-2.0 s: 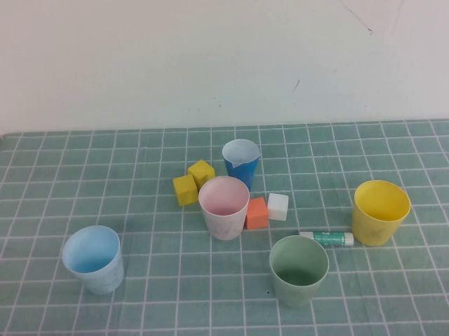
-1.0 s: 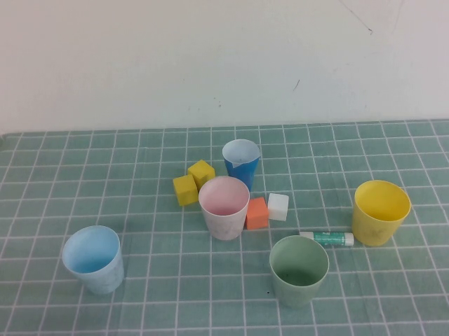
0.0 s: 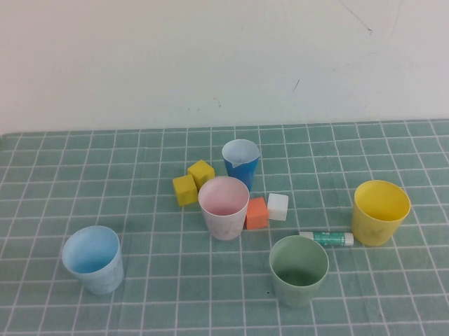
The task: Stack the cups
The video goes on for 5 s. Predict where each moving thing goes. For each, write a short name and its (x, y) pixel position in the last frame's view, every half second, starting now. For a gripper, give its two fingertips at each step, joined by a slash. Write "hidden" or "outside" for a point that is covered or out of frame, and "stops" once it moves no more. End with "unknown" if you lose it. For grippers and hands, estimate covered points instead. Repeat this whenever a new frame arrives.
light blue cup: (94, 259) (94, 259) (94, 259) (98, 254) (127, 214) (157, 174) (201, 166) (221, 191) (224, 200) stops
yellow cup: (380, 212) (380, 212) (380, 212) (380, 212) (380, 212) (380, 212) (380, 212) (380, 212) (380, 212) (380, 212) (384, 203)
robot's left gripper: outside outside (12, 242)/(12, 242) (39, 229)/(64, 229) (58, 247)/(88, 248) (111, 204)/(113, 204) (198, 150)/(199, 150) (197, 172)/(209, 176) (160, 82)/(162, 83) (66, 86)/(67, 86) (1, 184)/(2, 184)
robot's right gripper: outside outside outside outside outside outside outside outside outside (396, 190)/(409, 173) (389, 213)/(394, 208)

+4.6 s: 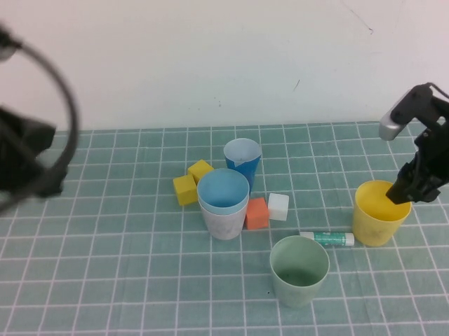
yellow cup: (380, 212) (385, 200) (342, 220) (307, 245) (300, 263) (296, 255) (261, 217) (225, 178) (224, 181) (222, 184) (221, 188)
pale green cup: (299, 270) (299, 270) (299, 270) (299, 270) (299, 270) (294, 264) (258, 224) (222, 185) (222, 188) (222, 191) (222, 195)
robot's left gripper: (46, 132)/(47, 133) outside (18, 253)/(18, 253) (19, 247)/(20, 247) (21, 246)/(22, 246) (21, 246)/(22, 246) (25, 246)/(25, 246) (27, 246)/(27, 247) (26, 246)/(26, 246) (28, 244)/(28, 244) outside
robot's right gripper: (392, 197)/(407, 177) (391, 204)/(392, 203) (337, 197)/(338, 196) (311, 225)/(311, 224) (306, 249)/(311, 232) (304, 248)/(304, 246) (224, 131)/(225, 129) (229, 167)/(230, 165) (225, 150)/(235, 134) outside outside

